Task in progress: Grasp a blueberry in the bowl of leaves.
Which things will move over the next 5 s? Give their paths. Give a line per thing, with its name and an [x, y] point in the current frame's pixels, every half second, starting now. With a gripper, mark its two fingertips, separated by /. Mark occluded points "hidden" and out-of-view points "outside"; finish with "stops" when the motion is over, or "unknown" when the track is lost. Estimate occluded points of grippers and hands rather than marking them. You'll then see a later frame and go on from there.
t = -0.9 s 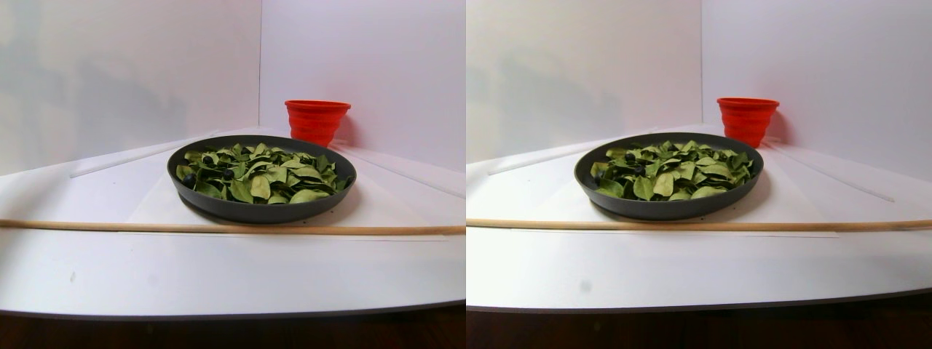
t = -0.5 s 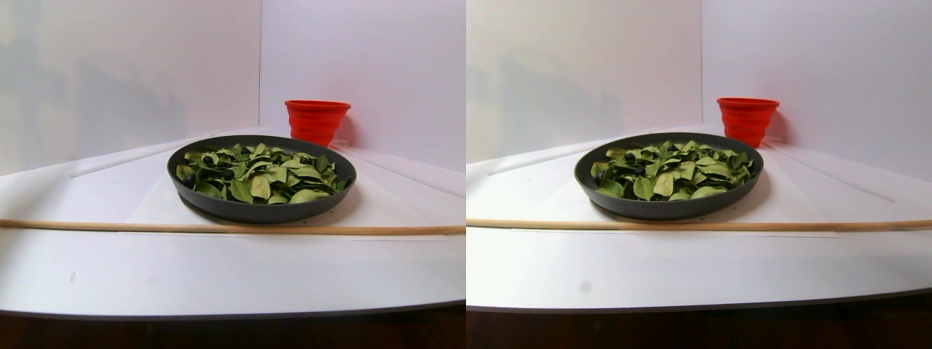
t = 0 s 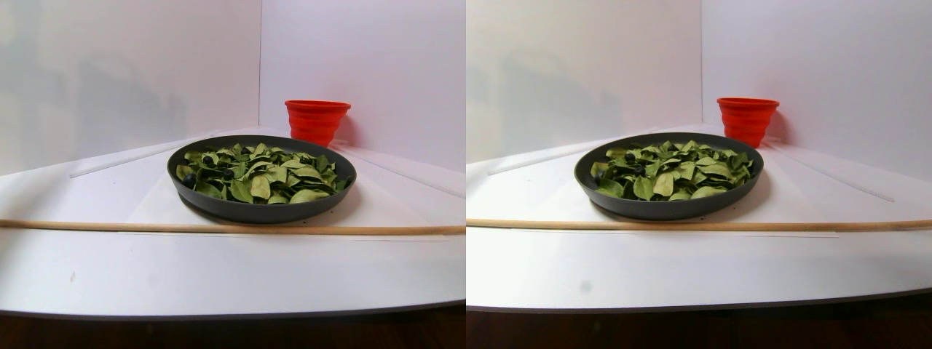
black gripper with red fingertips: outside outside outside outside outside outside outside [218, 32]/[253, 29] [215, 63]/[248, 61] [214, 101]/[245, 100] [213, 130]/[243, 129]

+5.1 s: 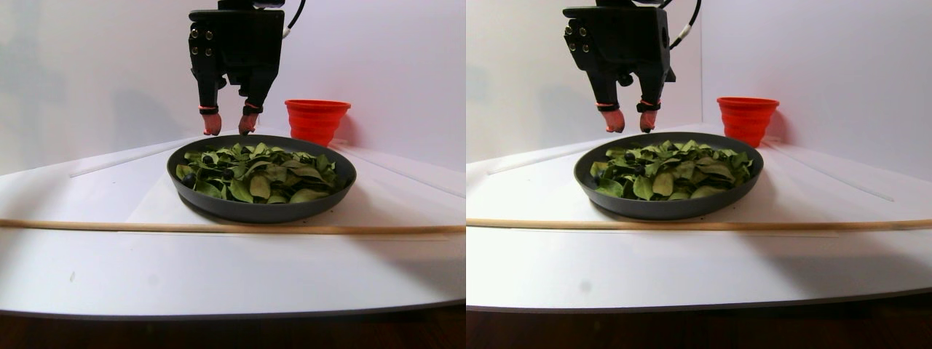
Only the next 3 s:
black gripper with red fingertips: [213, 135]/[243, 134] [213, 147]/[243, 145] [212, 159]/[242, 158] [211, 172]/[242, 170] [214, 176]/[242, 174] [220, 180]/[245, 179] [222, 175]/[244, 174]

